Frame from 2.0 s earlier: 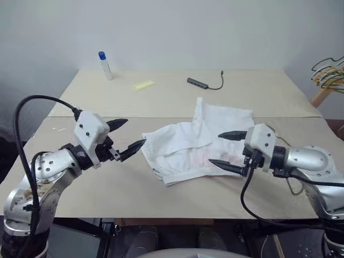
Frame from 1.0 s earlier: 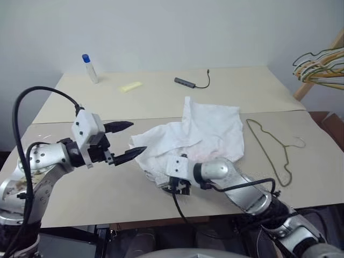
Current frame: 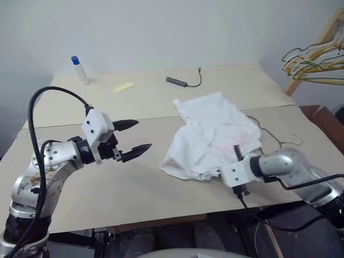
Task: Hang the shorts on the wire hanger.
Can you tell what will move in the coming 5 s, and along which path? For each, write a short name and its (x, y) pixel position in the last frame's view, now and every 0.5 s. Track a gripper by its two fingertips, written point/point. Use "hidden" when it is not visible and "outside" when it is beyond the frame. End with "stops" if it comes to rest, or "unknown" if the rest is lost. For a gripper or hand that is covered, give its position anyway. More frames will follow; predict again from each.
white shorts: (212, 138) (211, 137) (206, 135) (199, 134) (198, 134) (176, 144) (175, 149) (173, 149) (172, 148) (170, 147) (170, 145)
olive green wire hanger: (269, 146) (268, 144) (262, 141) (253, 138) (253, 138) (266, 144) (278, 149) stops
left gripper: (139, 122)/(152, 144) (166, 132)/(169, 159) (191, 158)/(181, 180) (184, 171)/(180, 176) (185, 124)/(184, 127) (100, 134)/(103, 134) (90, 132)/(118, 131) (117, 115)/(141, 126) (127, 115)/(147, 133) (136, 116)/(153, 139) (137, 118)/(153, 142)
right gripper: (220, 170)/(219, 173) (222, 159)/(225, 180) (212, 157)/(212, 182) (210, 158)/(210, 183) (210, 157)/(210, 182) (212, 160)/(212, 185) (207, 158)/(206, 182) (199, 155)/(199, 180) (195, 152)/(195, 175) (191, 148)/(191, 170) (181, 167)/(180, 182)

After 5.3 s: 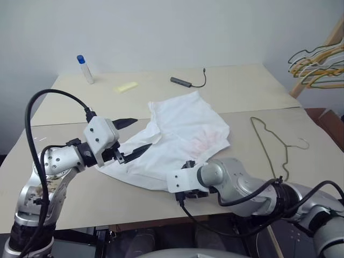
white shorts: (170, 145) (175, 142) (181, 136) (182, 135) (184, 135) (184, 135) (183, 135) (180, 138) (178, 131) (178, 102) (178, 73)
olive green wire hanger: (276, 147) (271, 145) (267, 143) (268, 143) (268, 143) (267, 144) (266, 144) (264, 143) (261, 141) (256, 137) (251, 133)
left gripper: (138, 120)/(152, 144) (141, 120)/(155, 144) (147, 124)/(159, 148) (149, 144)/(153, 169) (152, 165)/(147, 189) (148, 174)/(139, 191) (143, 171)/(138, 180) (126, 181)/(125, 184) (118, 167)/(118, 169) (117, 117)/(116, 120) (115, 68)/(115, 71)
right gripper: (174, 178)/(173, 189) (194, 171)/(194, 176) (216, 154)/(217, 157) (216, 156)/(217, 159) (216, 158)/(217, 161) (215, 158)/(216, 161) (213, 159)/(214, 162) (216, 162)/(216, 165) (220, 149)/(221, 152) (223, 106)/(223, 109) (226, 62)/(225, 66)

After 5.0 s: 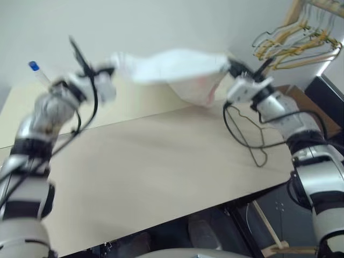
white shorts: (178, 73) (164, 127) (162, 139) (159, 154) (161, 161) (164, 162) (163, 163) (159, 166) (154, 168) (150, 170) (148, 170)
olive green wire hanger: (251, 133) (240, 134) (245, 135) (246, 135) (252, 138) (257, 140) (255, 139) (232, 130) (209, 121) (201, 109) (199, 99)
left gripper: (115, 68)/(115, 71) (106, 156)/(105, 159) (119, 193)/(118, 195) (121, 227)/(121, 230) (117, 195)/(118, 213) (136, 119)/(144, 145) (167, 120)/(175, 144) (170, 119)/(176, 140) (172, 117)/(177, 136) (174, 124)/(177, 135) (169, 127)/(170, 131)
right gripper: (226, 62)/(225, 66) (205, 147)/(206, 151) (210, 149)/(211, 153) (210, 158)/(211, 161) (233, 151)/(228, 166) (270, 150)/(259, 157) (266, 157)/(264, 160) (252, 137)/(251, 139) (239, 116)/(238, 119) (236, 101)/(236, 104) (239, 94)/(236, 102)

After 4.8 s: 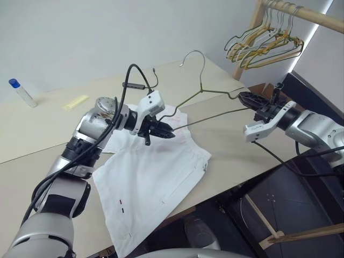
white shorts: (148, 170) (148, 170) (156, 166) (164, 162) (164, 162) (161, 163) (164, 162) (167, 162) (170, 161) stops
olive green wire hanger: (202, 101) (195, 96) (193, 107) (195, 115) (207, 118) (255, 134) (251, 136) (246, 137) (249, 135) (244, 138) (239, 136)
left gripper: (174, 131)/(175, 136) (162, 120)/(162, 123) (158, 125)/(159, 127) (159, 128)/(160, 131) (157, 121)/(159, 129) (144, 105)/(153, 130) (143, 110)/(152, 135) (142, 114)/(151, 141) stops
right gripper: (239, 94)/(238, 97) (238, 93)/(233, 108) (226, 109)/(221, 128) (217, 122)/(215, 135) (225, 136)/(224, 139) (254, 166)/(254, 168) (250, 165)/(250, 167) (245, 164)/(245, 166) (247, 161)/(247, 163) (244, 165)/(244, 167) (244, 164)/(244, 166)

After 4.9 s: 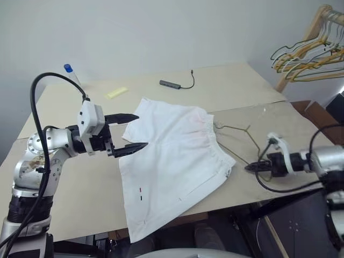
white shorts: (171, 161) (175, 159) (178, 157) (171, 161) (163, 167) (162, 169) (160, 169) (160, 167) (166, 168) (173, 169) (173, 169)
olive green wire hanger: (240, 140) (235, 123) (231, 105) (210, 112) (200, 118) (195, 121) (184, 119) (183, 112) (170, 117) (168, 123) (167, 130)
left gripper: (139, 117)/(148, 144) (143, 107)/(152, 135) (147, 97)/(155, 126) (162, 95)/(161, 125) (164, 125)/(163, 134) (161, 127)/(162, 131) (151, 127)/(152, 130) (150, 125)/(151, 127) (141, 131)/(142, 133) (138, 133)/(139, 136) (136, 136)/(136, 139)
right gripper: (245, 167)/(245, 169) (244, 150)/(244, 153) (243, 134)/(243, 136) (234, 132)/(234, 135) (228, 135)/(227, 138) (231, 127)/(228, 137) (246, 138)/(231, 150) (196, 146)/(195, 148) (211, 136)/(212, 139) (219, 134)/(219, 137) (215, 137)/(216, 139)

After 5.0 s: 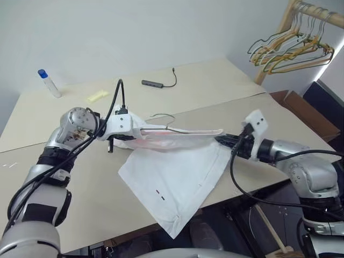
white shorts: (173, 169) (175, 160) (183, 157) (182, 159) (190, 164) (213, 155) (278, 131) (304, 131) (310, 143) (313, 155) (302, 173)
olive green wire hanger: (167, 130) (174, 125) (183, 121) (182, 120) (207, 124) (262, 122) hidden hidden hidden hidden hidden
left gripper: (136, 136)/(136, 139) (144, 130)/(144, 133) (149, 125)/(149, 128) (150, 126)/(150, 128) (150, 100)/(154, 121) (163, 55)/(176, 77) (178, 31)/(198, 50) (182, 34)/(202, 54) (183, 41)/(202, 64) (179, 52)/(197, 77) (156, 84)/(172, 108)
right gripper: (215, 137)/(216, 139) (221, 122)/(207, 138) (204, 126)/(200, 136) (203, 129)/(201, 133) (220, 145)/(220, 148) (254, 150)/(254, 152) (317, 127)/(317, 130) outside outside outside outside

